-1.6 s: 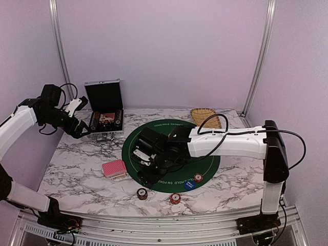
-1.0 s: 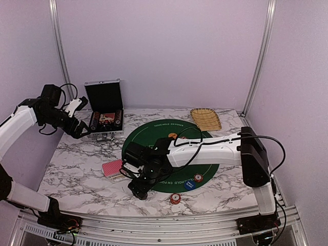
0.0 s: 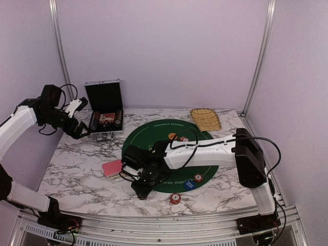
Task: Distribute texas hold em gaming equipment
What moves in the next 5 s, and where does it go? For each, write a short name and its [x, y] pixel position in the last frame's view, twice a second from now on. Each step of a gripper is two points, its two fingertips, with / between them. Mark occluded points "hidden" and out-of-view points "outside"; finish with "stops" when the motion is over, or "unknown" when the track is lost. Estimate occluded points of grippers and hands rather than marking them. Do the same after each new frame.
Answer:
black poker chips: [142, 192] [139, 190] [136, 187] [139, 175] [143, 168] [146, 172] [147, 173] hidden hidden hidden hidden
robot's right gripper: [138, 195]/[145, 188] [138, 195]/[144, 189] [136, 191]/[142, 185] [140, 172]/[147, 167] [142, 172]/[148, 167] [142, 174]/[149, 169] [142, 173]/[150, 168] [136, 180]/[147, 170] [137, 198]/[147, 187] [139, 201]/[148, 190] [138, 199]/[146, 191]

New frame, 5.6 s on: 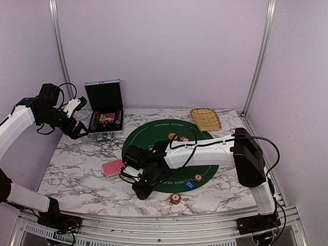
black poker chips: hidden [141, 191] [140, 184] [159, 152] [166, 143] [169, 141] hidden hidden [171, 139] hidden hidden
robot's right gripper: [139, 196]/[145, 190] [140, 195]/[145, 189] [139, 186]/[145, 180] [158, 150]/[164, 147] [165, 145]/[171, 143] [167, 143]/[174, 140] [168, 139]/[174, 138] [167, 141]/[173, 139] [166, 141]/[176, 137] [146, 158]/[159, 147] [137, 194]/[147, 182]

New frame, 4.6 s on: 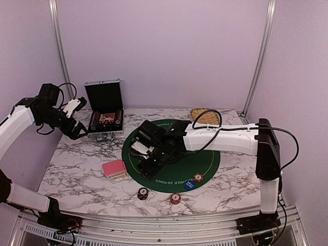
black poker chips: [143, 193] hidden hidden hidden [141, 189] [160, 180] [172, 182] hidden [176, 181] stops
robot's left gripper: [76, 123]/[88, 134] [76, 123]/[87, 134] [75, 123]/[87, 134] [75, 123]/[87, 134] [75, 123]/[87, 134] [79, 128]/[89, 139] [89, 147]/[96, 160] [96, 157]/[101, 172] [101, 161]/[106, 177] [104, 162]/[108, 178] [105, 163]/[109, 179]
robot's right gripper: [142, 175]/[154, 163] [137, 198]/[147, 186] [138, 199]/[146, 189] [139, 196]/[144, 190] [139, 193]/[145, 187] [161, 182]/[167, 177] [172, 183]/[178, 179] [169, 184]/[180, 177] [165, 176]/[179, 168] [160, 164]/[178, 158] [161, 163]/[178, 158]

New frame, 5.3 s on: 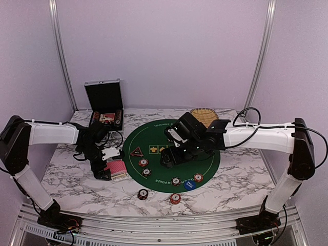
robot's right gripper: [161, 162]/[179, 157] [161, 163]/[179, 157] [162, 162]/[180, 157] [163, 162]/[180, 157] [162, 162]/[180, 157] [163, 163]/[180, 158] [162, 164]/[179, 160] [159, 164]/[175, 161] [155, 165]/[170, 162] [151, 169]/[166, 166] [150, 169]/[164, 167]

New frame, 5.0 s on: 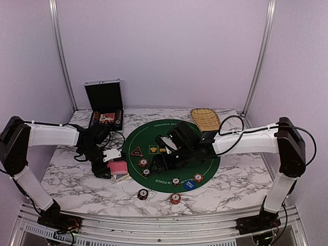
red-backed card deck: [117, 167] [117, 165] [117, 161] [118, 157] stops
robot's left gripper: [108, 167]/[110, 178] [108, 164]/[110, 175] [108, 161]/[111, 172] [110, 157]/[112, 168] [110, 157]/[113, 168] [110, 157]/[113, 169] [111, 156]/[114, 167] [111, 156]/[114, 167] [114, 149]/[117, 167] [119, 149]/[119, 168] [119, 152]/[119, 165]
robot's right gripper: [150, 169]/[164, 167] [145, 167]/[159, 166] [135, 161]/[146, 165] [129, 158]/[137, 165] [124, 152]/[131, 161] [123, 152]/[128, 160] [121, 150]/[124, 157] [121, 153]/[122, 155] stops

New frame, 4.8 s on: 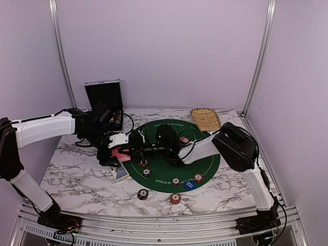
robot's right gripper: [119, 152]/[120, 154] [119, 152]/[120, 155] [118, 154]/[118, 156] [118, 154]/[118, 156] [118, 155]/[119, 157] [118, 155]/[121, 162] [118, 155]/[122, 163] [120, 150]/[124, 159] [115, 152]/[119, 161] [116, 156]/[122, 163] [120, 155]/[125, 161]

